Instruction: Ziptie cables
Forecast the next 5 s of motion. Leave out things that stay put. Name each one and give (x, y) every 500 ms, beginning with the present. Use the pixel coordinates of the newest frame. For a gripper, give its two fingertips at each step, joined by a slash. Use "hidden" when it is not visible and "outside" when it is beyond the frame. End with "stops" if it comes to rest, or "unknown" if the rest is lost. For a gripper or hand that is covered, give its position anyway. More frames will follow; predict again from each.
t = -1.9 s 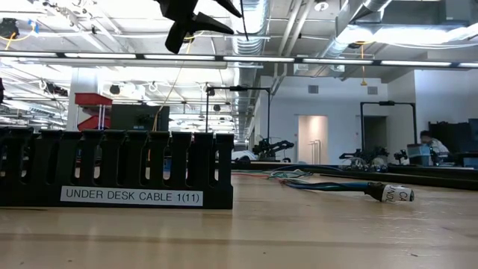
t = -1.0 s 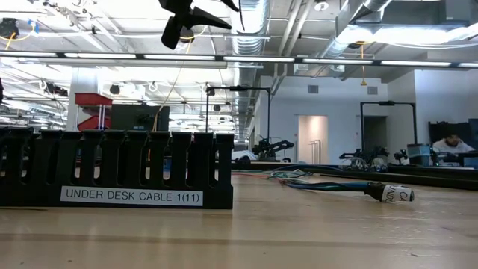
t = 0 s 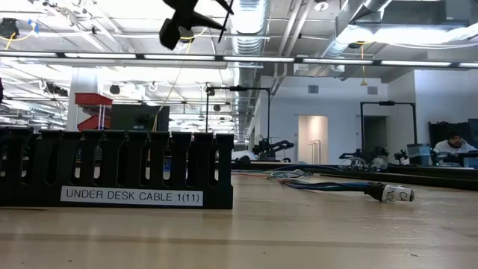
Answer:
left gripper: (226, 30)/(234, 13) (207, 37)/(215, 24) (214, 42)/(222, 30) (219, 34)/(227, 20) (224, 29)/(231, 13) (227, 32)/(234, 19) (236, 22)/(240, 12) (241, 0)/(243, 0) outside outside (242, 5)/(242, 1)

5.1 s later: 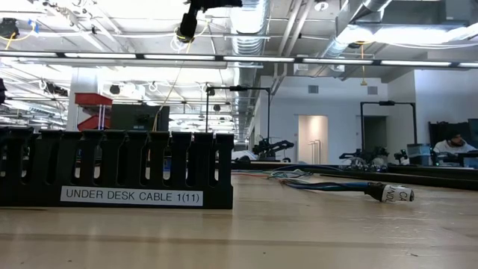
left gripper: (242, 5)/(242, 1) (232, 3)/(232, 0) (227, 0)/(227, 0) outside outside outside outside (103, 37)/(106, 35) (77, 88)/(80, 87) (62, 103)/(65, 102) (45, 108)/(49, 107)
right gripper: outside outside outside outside outside outside outside (203, 47)/(208, 59) (213, 97)/(218, 101) (215, 131)/(220, 136) (205, 152)/(211, 157)

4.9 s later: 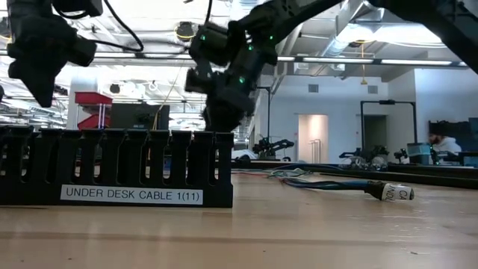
left gripper: (46, 108)/(50, 107) (40, 109)/(45, 108) (43, 110)/(48, 109) (71, 108)/(75, 106) (67, 115)/(71, 113) (47, 134)/(52, 134) stops
right gripper: (207, 148)/(212, 153) (198, 168)/(205, 173) (176, 164)/(183, 172) (139, 139)/(147, 142) (131, 92)/(134, 103) (128, 80)/(136, 101) (137, 108)/(137, 122) (128, 135)/(133, 142) (150, 157)/(155, 163) (173, 168)/(179, 172) (216, 173)/(222, 175)

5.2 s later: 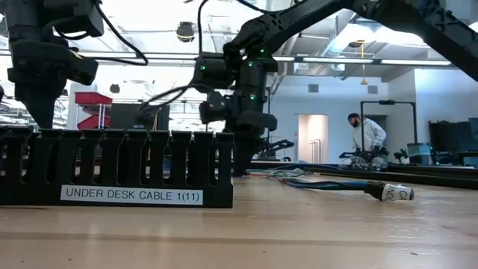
left gripper: (46, 134)/(51, 134) (63, 128)/(67, 126) (62, 152)/(70, 150) (80, 161)/(87, 159) (99, 161)/(106, 158) (119, 147)/(128, 143) (129, 112)/(133, 111) (70, 147)/(77, 145) (63, 158)/(70, 156) (91, 153)/(98, 151) (104, 98)/(110, 97)
right gripper: (233, 175)/(239, 176) (238, 168)/(243, 169) (249, 126)/(252, 128) (234, 54)/(238, 69) (233, 16)/(237, 37) (253, 13)/(255, 31) (300, 50)/(304, 52) (289, 36)/(293, 37) (289, 31)/(295, 33) (297, 33)/(305, 35) (292, 50)/(305, 54)

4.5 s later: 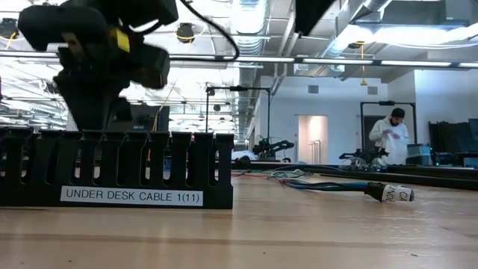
left gripper: (91, 153)/(98, 151) (104, 98)/(110, 97) (126, 38)/(131, 36) (131, 15)/(137, 12) (135, 27)/(140, 23) (138, 37)/(143, 33) (140, 50)/(146, 46) (137, 72)/(143, 69) (119, 119)/(124, 117) (112, 130)/(123, 128) (136, 133)/(146, 129)
right gripper: (297, 33)/(305, 35) (292, 50)/(305, 54) (277, 70)/(294, 78) (242, 100)/(253, 114) (238, 132)/(252, 146) (241, 102)/(252, 111) (236, 101)/(248, 109) (231, 104)/(247, 111) (245, 70)/(258, 77) (264, 33)/(275, 44) (251, 77)/(264, 87)

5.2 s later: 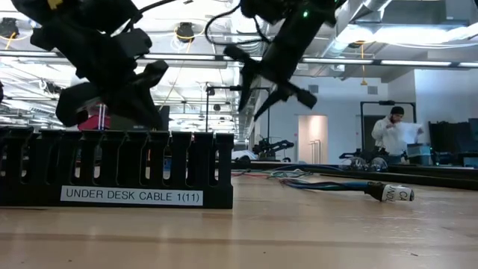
left gripper: (155, 130)/(162, 126) (150, 131)/(157, 126) (145, 131)/(152, 127) (143, 132)/(149, 127) (142, 132)/(148, 128) (142, 132)/(148, 128) (142, 132)/(148, 128) (141, 132)/(147, 129) (139, 132)/(145, 129) stops
right gripper: (239, 112)/(254, 121) (236, 133)/(252, 141) (234, 155)/(250, 161) (234, 163)/(249, 170) (234, 167)/(248, 174) (227, 165)/(242, 173) (229, 166)/(243, 174) (228, 168)/(241, 174) (223, 168)/(232, 173) (217, 168)/(223, 172) (219, 170)/(223, 173)

